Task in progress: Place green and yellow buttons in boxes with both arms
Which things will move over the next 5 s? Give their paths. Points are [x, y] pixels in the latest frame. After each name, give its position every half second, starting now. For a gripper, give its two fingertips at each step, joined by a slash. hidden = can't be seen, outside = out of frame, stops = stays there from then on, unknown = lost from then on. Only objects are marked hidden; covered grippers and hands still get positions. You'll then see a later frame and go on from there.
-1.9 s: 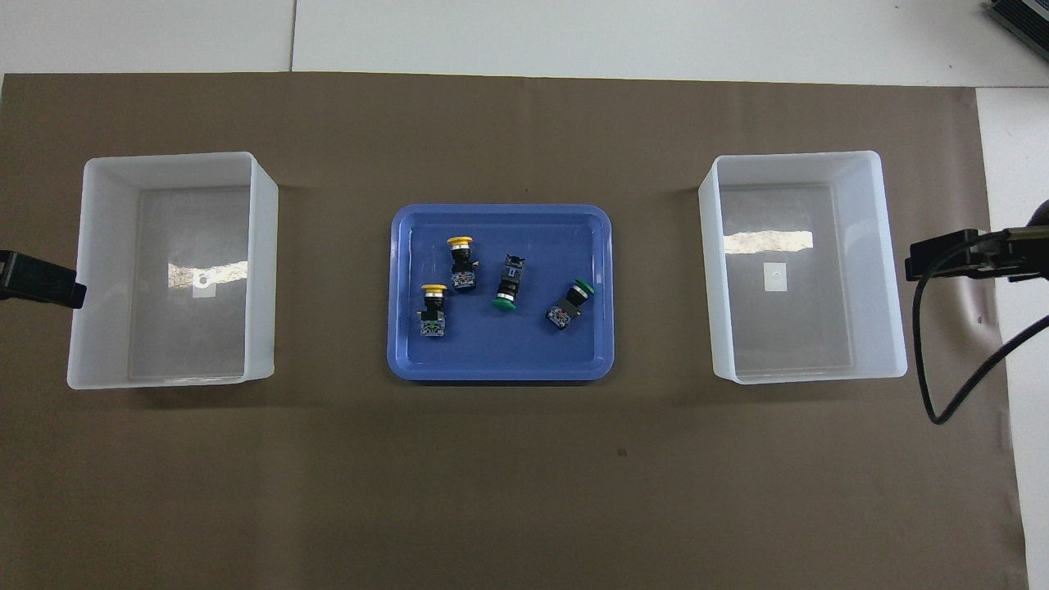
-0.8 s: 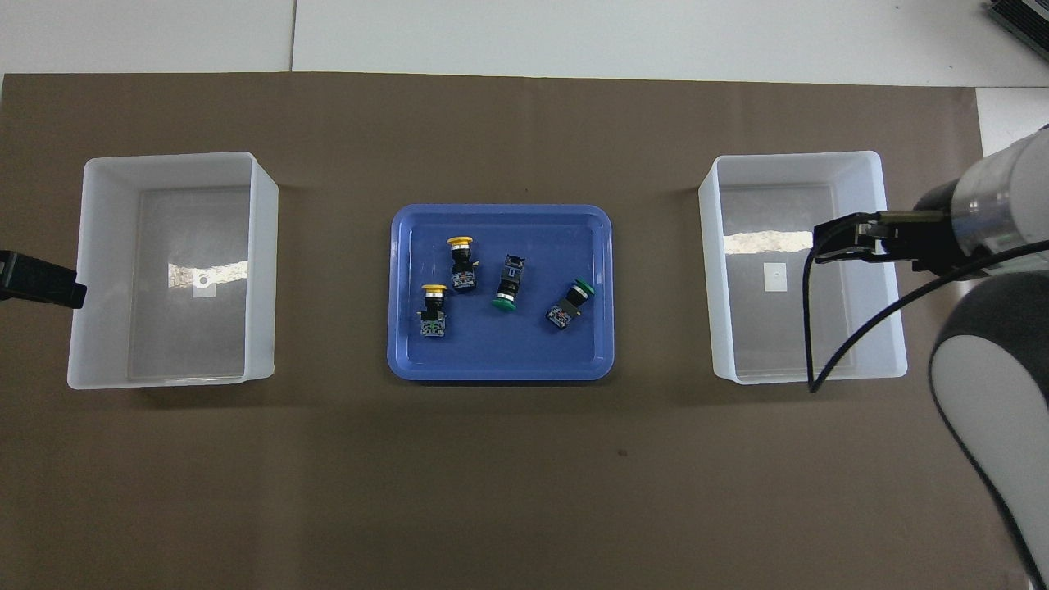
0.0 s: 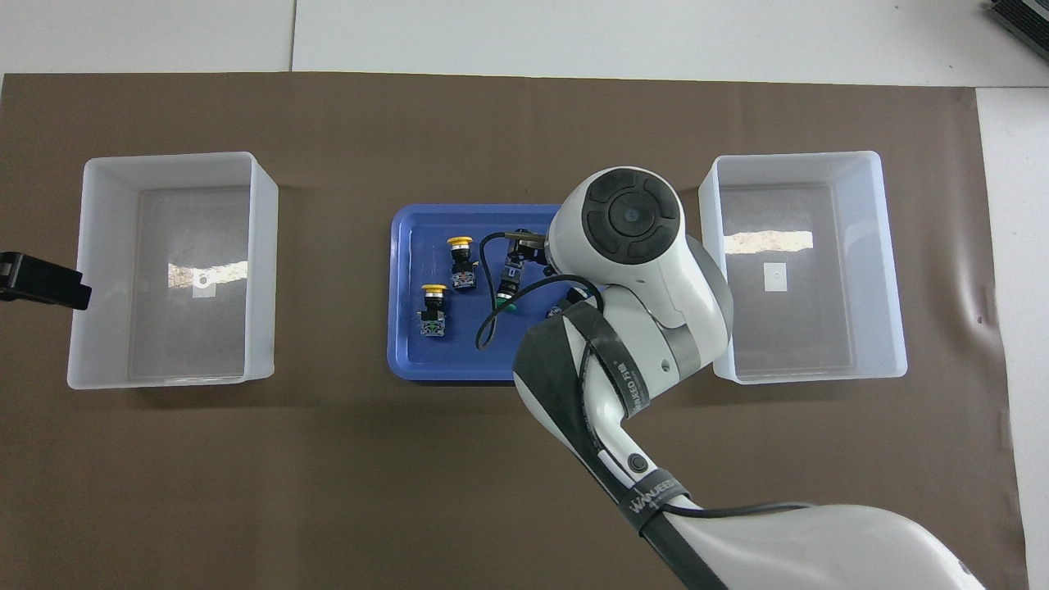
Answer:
yellow push button: [433, 310] [433, 310] [433, 310] [433, 310] [433, 310] [433, 310] hidden hidden hidden [328, 229] [247, 211]
green push button: [510, 284] hidden hidden hidden [695, 202] [775, 210] [813, 231] [791, 252] [784, 262] hidden [782, 265]
robot's left gripper: [76, 296]/outside [86, 288]/outside [118, 281]/[24, 270] [189, 284]/[104, 270] [327, 286]/[254, 283] [416, 305]/[353, 304] [449, 315]/[391, 316] [454, 317]/[412, 320] [441, 312]/[417, 315] [373, 254]/[347, 261] [242, 209]/[214, 214]
robot's right gripper: [602, 264]/[537, 251] [552, 281]/[496, 270] [533, 281]/[484, 270] [522, 283]/[502, 278] [600, 221]/[577, 215] [813, 198]/[786, 196] [818, 231]/[796, 230] [806, 245]/[780, 244] [815, 229]/[751, 218] [700, 246]/[642, 216] [607, 289]/[557, 255]

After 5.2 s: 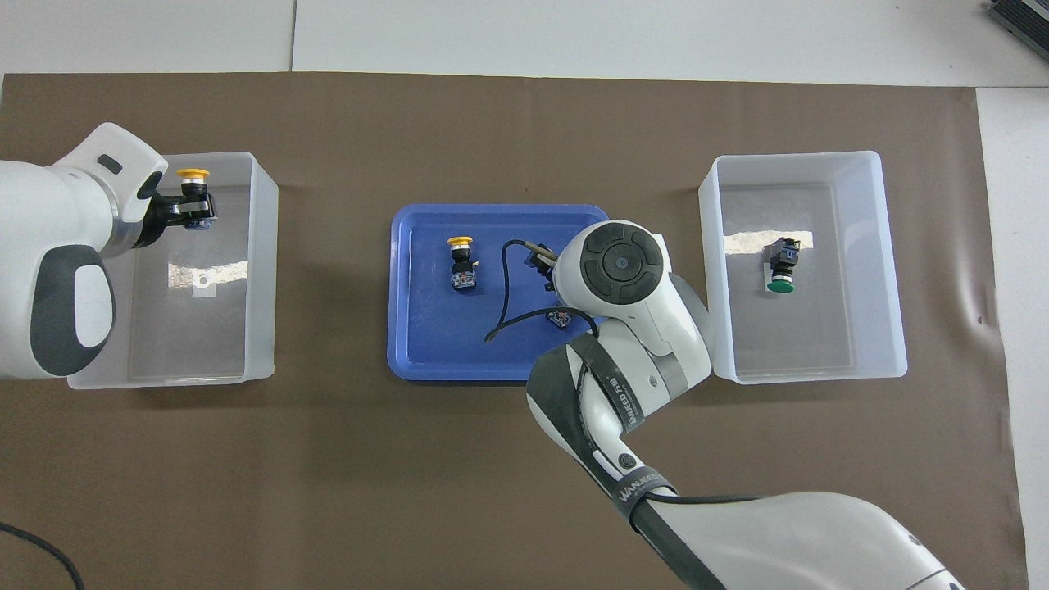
yellow push button: [193, 198] [166, 211] [189, 209] [201, 209] [200, 210] [200, 210] [200, 210] [200, 210] [200, 210] [200, 210] hidden
yellow push button: [462, 262] [462, 262] [462, 262] [462, 262] [462, 262] [462, 262] [462, 262] hidden hidden hidden [248, 198]
green push button: [570, 303] hidden hidden hidden [678, 246] [759, 237] [760, 257] [748, 274] stops
robot's left gripper: [203, 208]/[175, 212] [171, 222]/[143, 223] [197, 217]/[171, 218] [208, 208]/[160, 209] [206, 175]/[138, 174] [386, 214]/[323, 213] [477, 263]/[418, 266] [486, 269]/[431, 275] [474, 272]/[451, 276] [376, 239]/[349, 246] [258, 214]/[229, 219]
robot's right gripper: [598, 301]/[548, 269] [582, 319]/[532, 291] [569, 316]/[544, 301] [567, 299]/[546, 284] [699, 253]/[671, 243] [786, 245]/[757, 248] [774, 274]/[748, 279] [770, 283]/[743, 287] [800, 258]/[739, 261] [860, 231]/[787, 227] [955, 262]/[874, 250]

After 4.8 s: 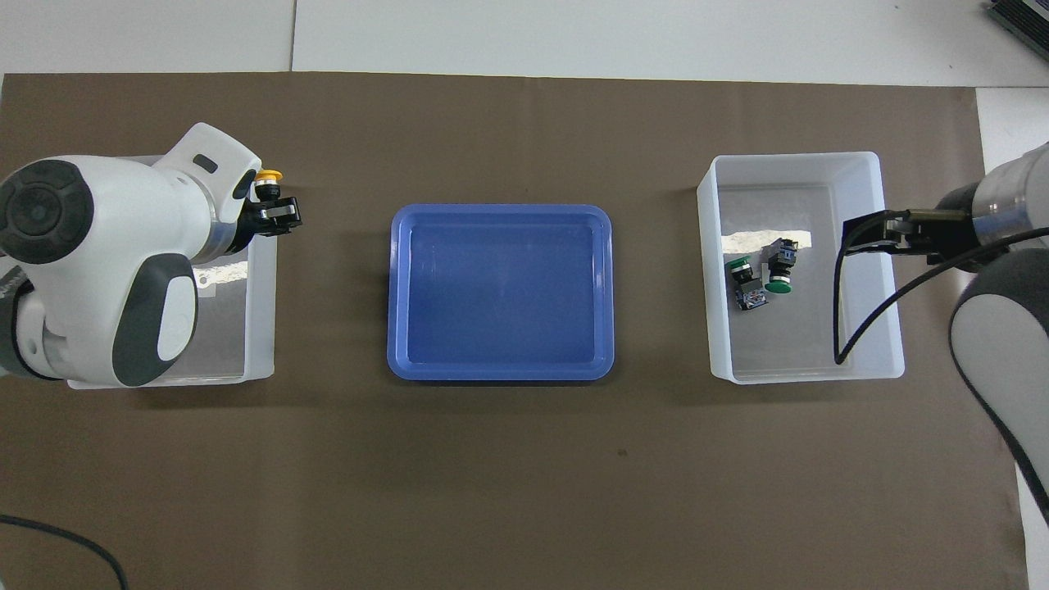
yellow push button: [267, 200] [208, 193] [198, 196] [218, 207] [227, 214] stops
robot's left gripper: [286, 217]/[258, 223] [210, 207]/[181, 211] [217, 209]/[189, 212] [233, 221]/[207, 225] [240, 220]/[184, 228] [229, 208]/[164, 210] [219, 241]/[145, 239] [148, 236]/[55, 231] [127, 246]/[31, 241] [121, 272]/[24, 268] [119, 273]/[22, 269]
robot's right gripper: [927, 253]/[847, 245] [993, 262]/[906, 249] [1025, 263]/[934, 248] [1029, 268]/[938, 252] [1018, 271]/[927, 257] stops

